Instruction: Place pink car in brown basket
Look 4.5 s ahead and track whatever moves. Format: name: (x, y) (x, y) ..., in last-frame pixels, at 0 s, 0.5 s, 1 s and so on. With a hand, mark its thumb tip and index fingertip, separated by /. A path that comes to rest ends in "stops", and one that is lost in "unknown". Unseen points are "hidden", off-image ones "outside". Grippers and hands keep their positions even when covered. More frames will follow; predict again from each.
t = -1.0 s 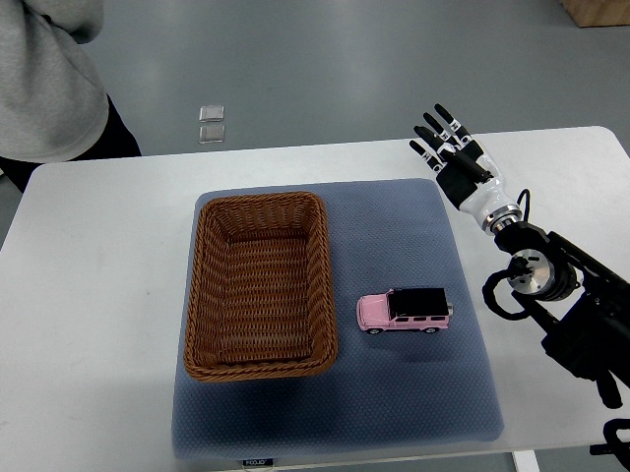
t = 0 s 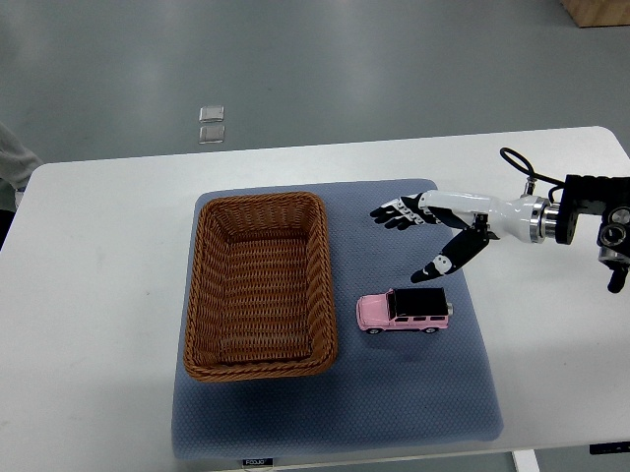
pink toy car: (405, 311) (405, 311) (404, 309) (394, 297) (357, 264) (320, 230) (275, 255) (268, 274) (263, 278) (262, 278)
black and white robot hand: (412, 279)/(372, 214) (425, 331)/(387, 265) (421, 331)/(388, 272) (411, 307)/(390, 273) (375, 273)/(354, 238) (339, 239)/(318, 203) (293, 261)/(273, 224) (290, 260)/(266, 212) (343, 208)/(323, 148) (465, 140)/(467, 96)

